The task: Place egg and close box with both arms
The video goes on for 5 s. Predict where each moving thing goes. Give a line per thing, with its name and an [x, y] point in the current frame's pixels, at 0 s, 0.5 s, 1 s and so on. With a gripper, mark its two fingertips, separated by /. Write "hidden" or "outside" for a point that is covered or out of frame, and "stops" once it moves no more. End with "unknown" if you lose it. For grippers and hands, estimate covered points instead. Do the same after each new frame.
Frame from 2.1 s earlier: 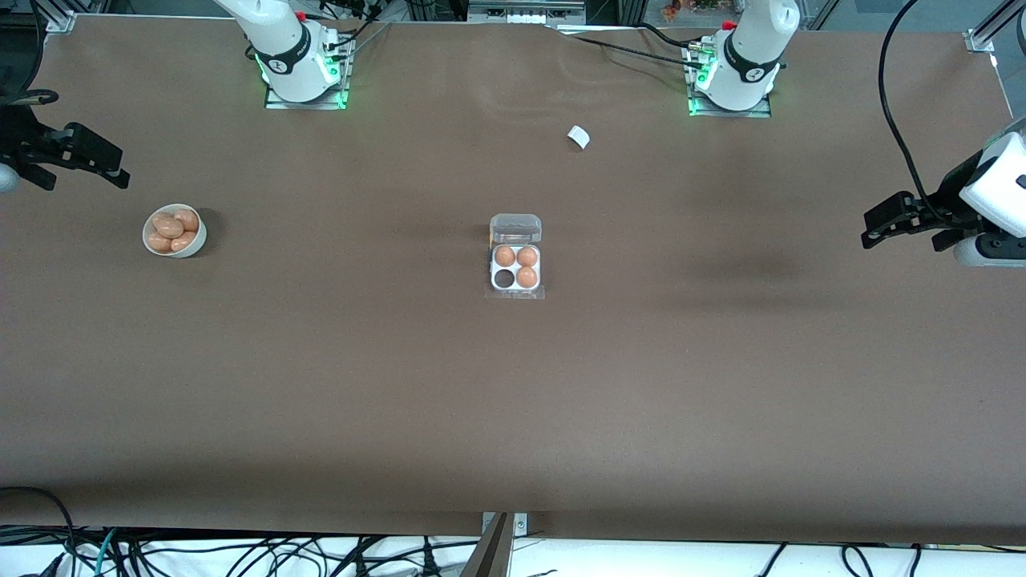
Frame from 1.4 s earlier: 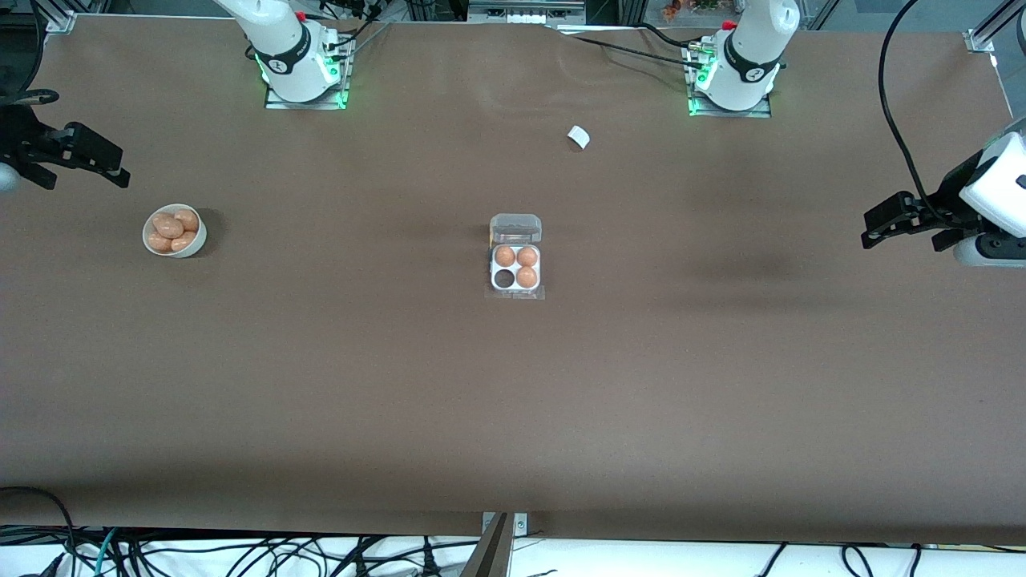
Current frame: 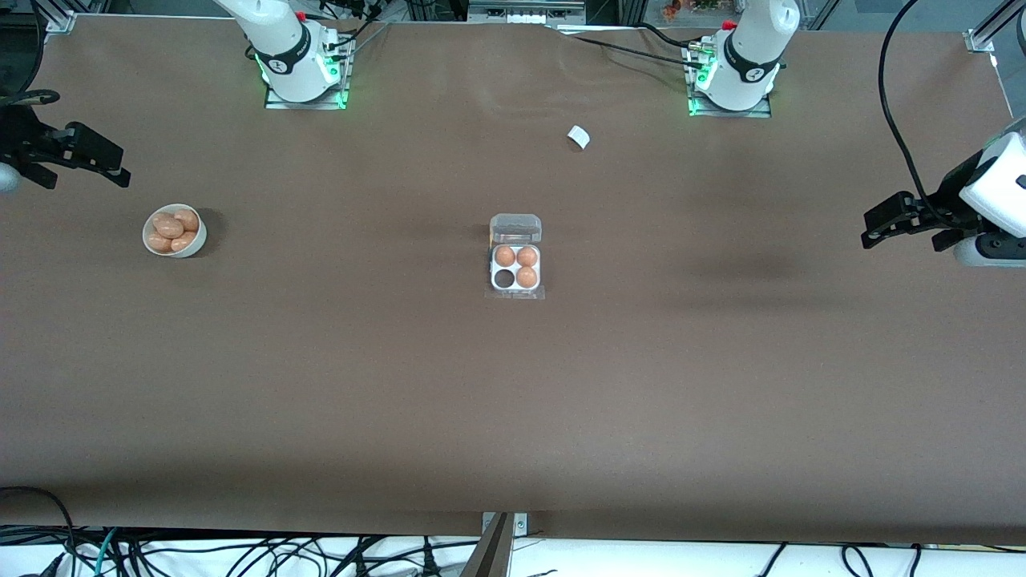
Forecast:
robot's right gripper: [57, 183]/[125, 181] [61, 184]/[128, 183] [103, 211]/[163, 212] [121, 225]/[179, 223] [142, 247]/[195, 240] [151, 243]/[202, 237] [146, 237]/[194, 231] [146, 236]/[189, 230] [153, 238]/[190, 233] [149, 235]/[185, 231] [153, 233]/[181, 230]

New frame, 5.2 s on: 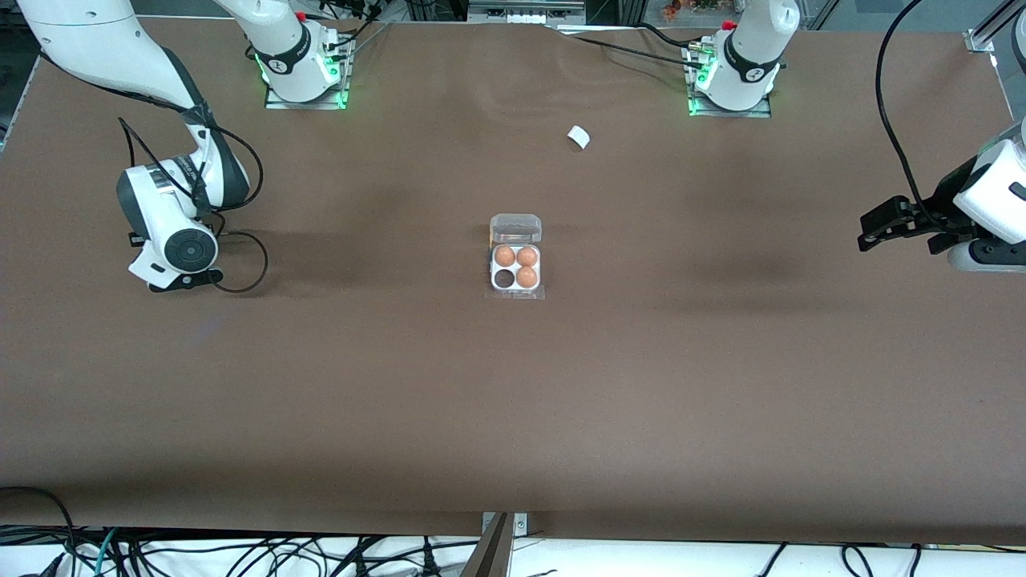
brown egg: hidden hidden hidden hidden hidden hidden hidden hidden [393, 320] [447, 306] [486, 292]
robot's right gripper: [155, 233]/[179, 231] [155, 233]/[179, 231] [152, 236]/[177, 234] [150, 238]/[175, 236] [155, 242]/[181, 241] [209, 267]/[235, 266] [270, 304]/[295, 301] [324, 320]/[348, 315] [380, 325]/[403, 317] [439, 318]/[461, 306] [476, 299]/[496, 286]

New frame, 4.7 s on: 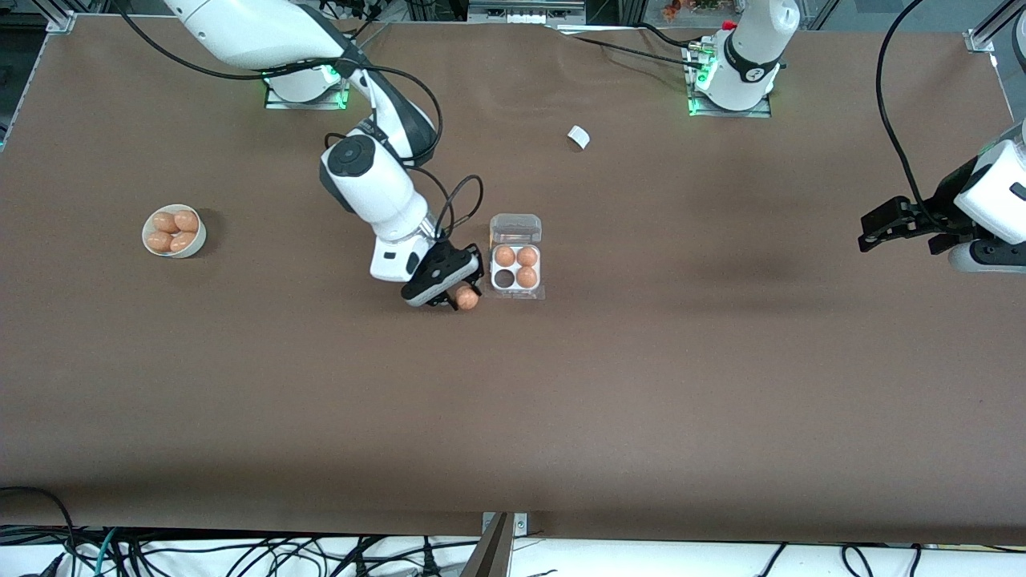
brown egg: [467, 298] [496, 289] [501, 284] stops
robot's left gripper: [864, 245]/[929, 247] [864, 245]/[929, 247] [864, 246]/[929, 247] [863, 247]/[927, 248] [863, 247]/[927, 248] [862, 247]/[927, 248] [862, 247]/[927, 248] [862, 247]/[927, 248] [862, 247]/[927, 248] [862, 247]/[927, 248] [865, 254]/[901, 255]
robot's right gripper: [456, 308]/[476, 295] [488, 298]/[507, 285] [497, 293]/[515, 280] [500, 289]/[517, 276] [502, 284]/[519, 271] [501, 279]/[518, 267] [498, 282]/[516, 269] [488, 287]/[522, 262] [464, 307]/[502, 283] [364, 314]/[409, 298] [247, 293]/[299, 290]

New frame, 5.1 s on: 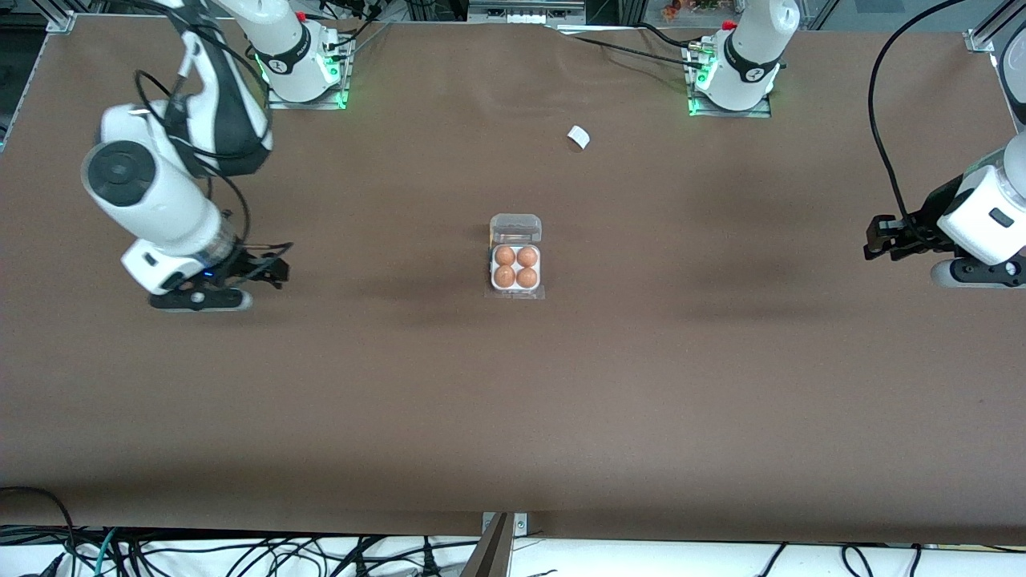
robot's left gripper: [866, 252]/[892, 252] [844, 231]/[847, 231] [771, 222]/[772, 222] [699, 210]/[699, 210] [657, 206]/[657, 206] [603, 209]/[603, 209] [572, 202]/[572, 202] [546, 192]/[546, 192] [535, 189]/[535, 189] [530, 192]/[531, 193] [529, 199]/[529, 199]
robot's right gripper: [223, 284]/[275, 284] [118, 225]/[179, 232] [44, 172]/[113, 181] [58, 173]/[120, 181] [58, 185]/[122, 193] [67, 197]/[129, 204] stops

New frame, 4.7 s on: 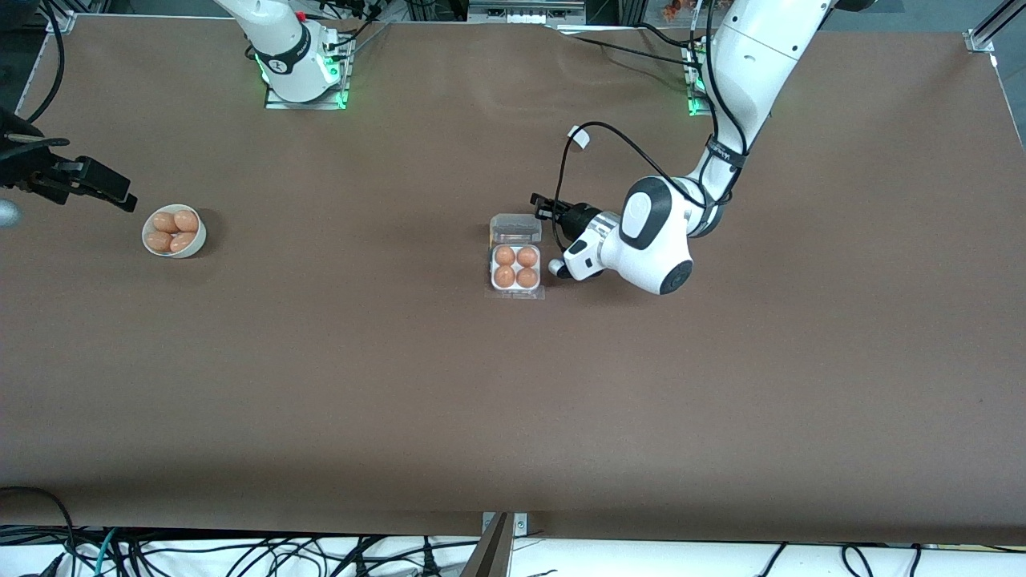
robot's left gripper: [532, 197]/[532, 197] [527, 200]/[527, 200] [537, 218]/[537, 218] [546, 232]/[546, 231] [536, 214]/[537, 214] [548, 216]/[549, 216] [563, 208]/[563, 208] [539, 185]/[539, 185] [518, 199]/[519, 199] [519, 214]/[520, 214] [532, 233]/[532, 233]

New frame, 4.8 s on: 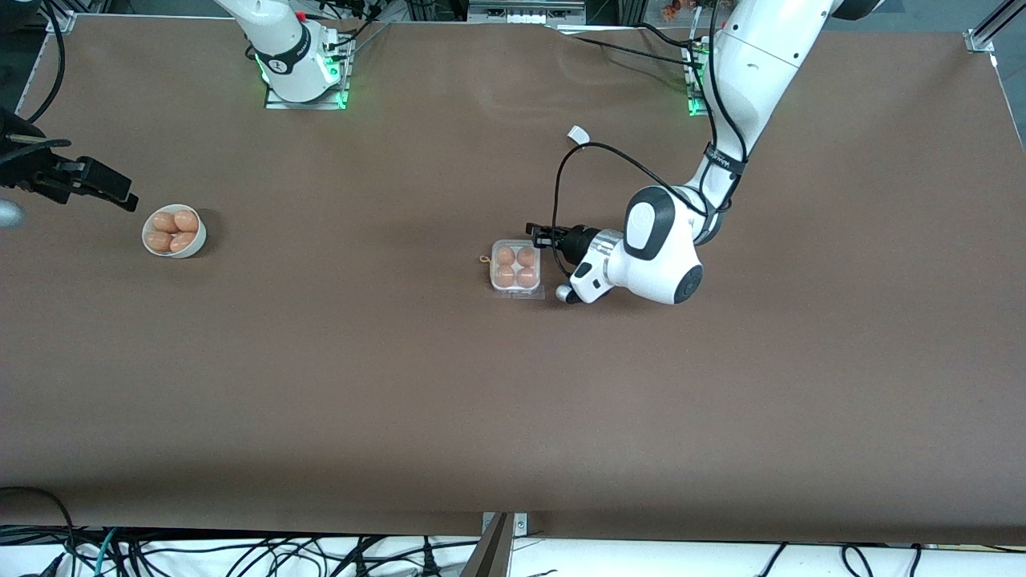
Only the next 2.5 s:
robot's left gripper: [527, 227]/[527, 227] [541, 244]/[542, 244] [629, 291]/[655, 291] [707, 304]/[756, 311] [806, 304]/[861, 305] [864, 277]/[930, 277]

